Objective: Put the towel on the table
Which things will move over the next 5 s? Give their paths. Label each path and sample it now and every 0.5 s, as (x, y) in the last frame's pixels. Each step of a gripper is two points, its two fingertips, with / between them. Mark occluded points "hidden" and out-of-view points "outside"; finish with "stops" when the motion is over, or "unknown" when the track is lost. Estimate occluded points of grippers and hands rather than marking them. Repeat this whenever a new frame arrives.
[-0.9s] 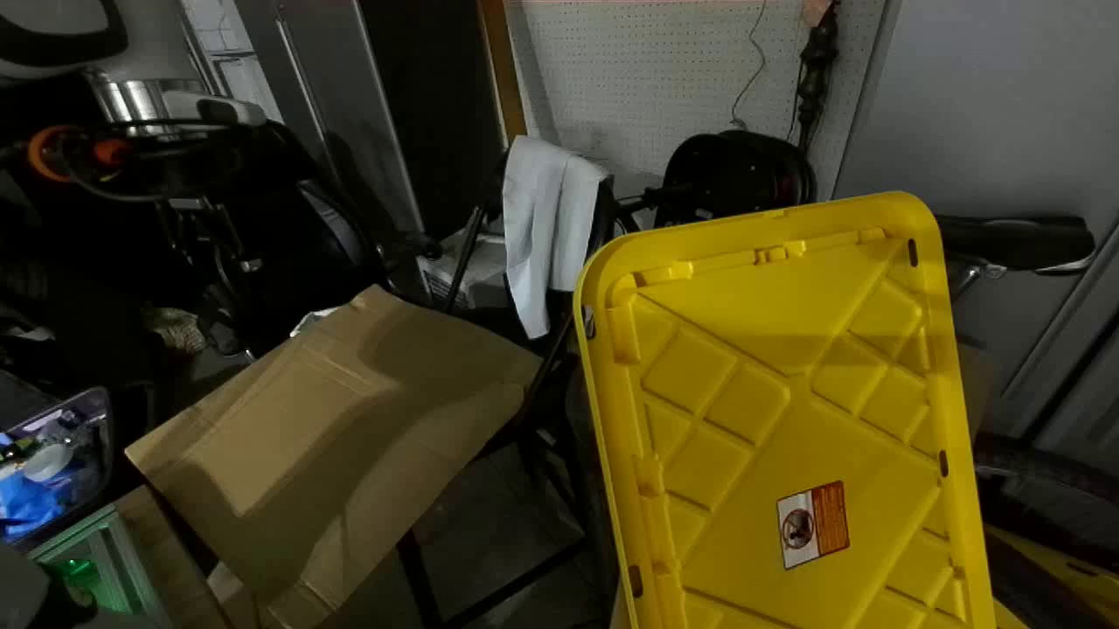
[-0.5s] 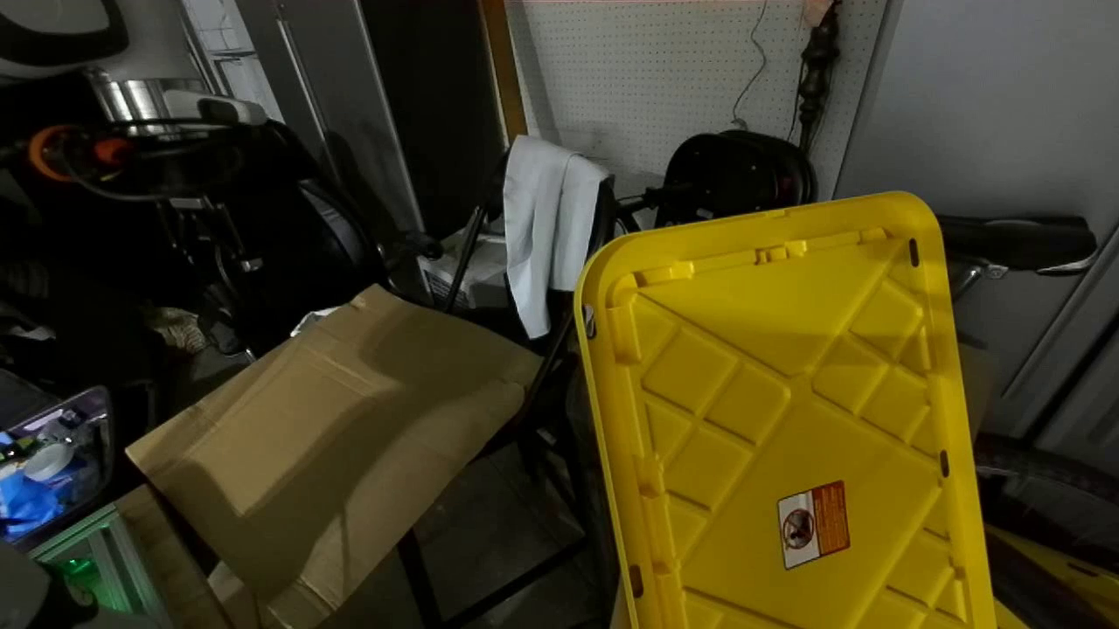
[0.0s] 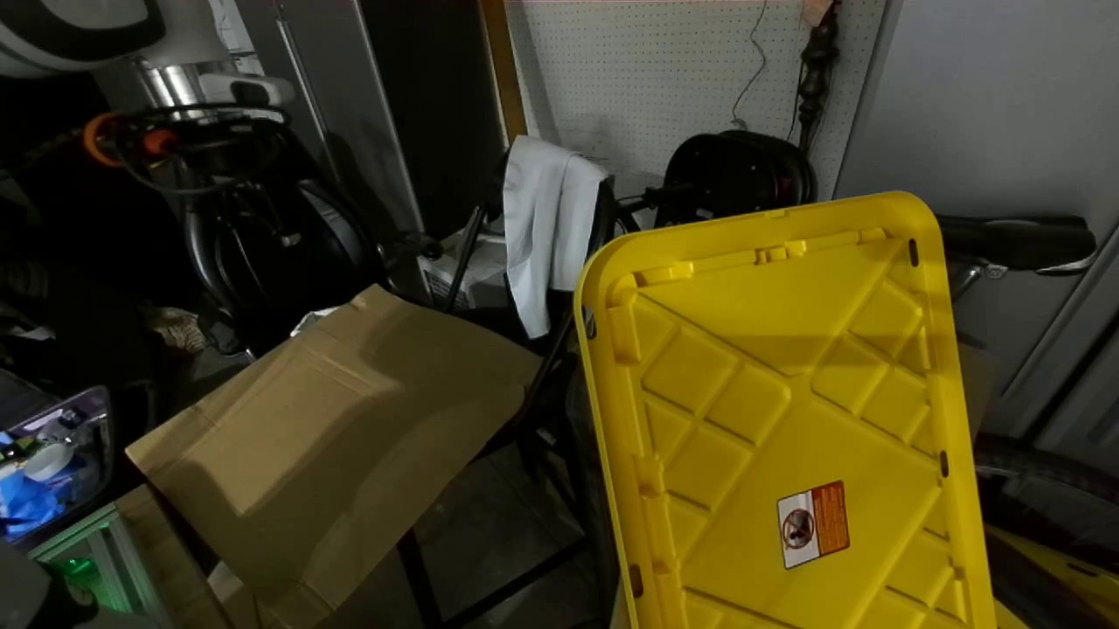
white towel: (549, 220) (549, 220) (549, 220) (549, 220) (549, 220) (549, 220) (548, 221) (545, 221) (526, 203) (495, 167) (428, 138)
gripper: (298, 262)/(261, 254) (379, 180)/(347, 178) (462, 133)/(435, 142) (501, 127)/(480, 140) (517, 137)/(501, 149) (527, 147)/(512, 161) (532, 152)/(523, 162) (519, 155)/(518, 157) (500, 111)/(500, 111) outside outside

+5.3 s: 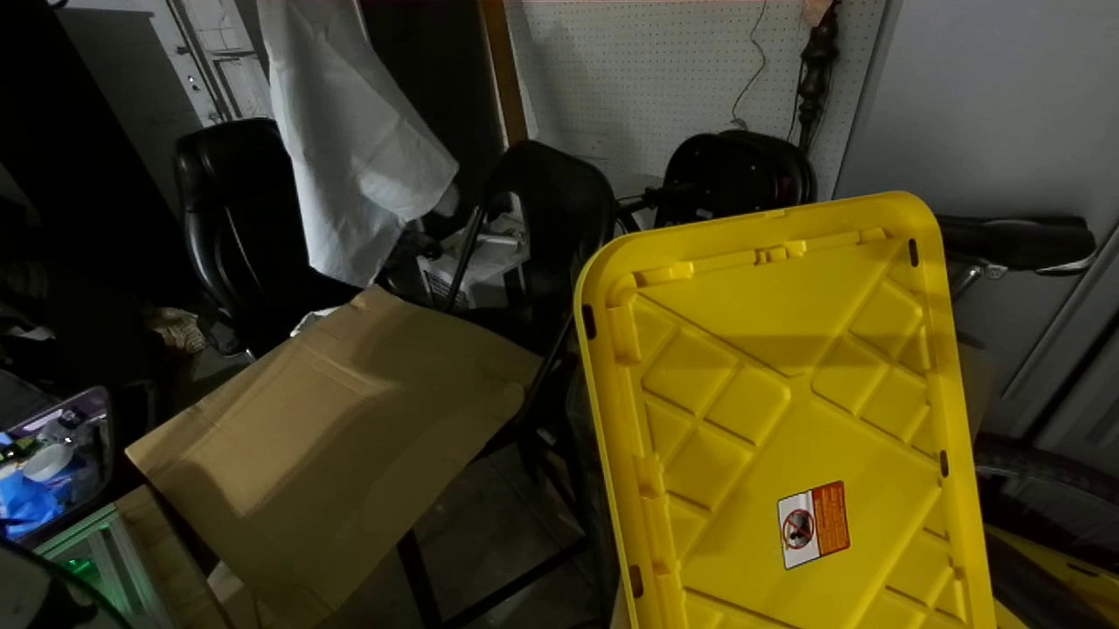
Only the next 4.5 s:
white towel: (348, 135) (311, 187) (418, 208) (419, 271) (434, 321) (448, 353) (451, 358) stops
gripper: outside outside (345, 30)/(345, 30) (381, 106)/(381, 107) (407, 205)/(407, 205) (435, 289)/(435, 289) (438, 339)/(438, 339) (444, 350)/(441, 349) (404, 291)/(392, 290) (344, 218)/(320, 216)

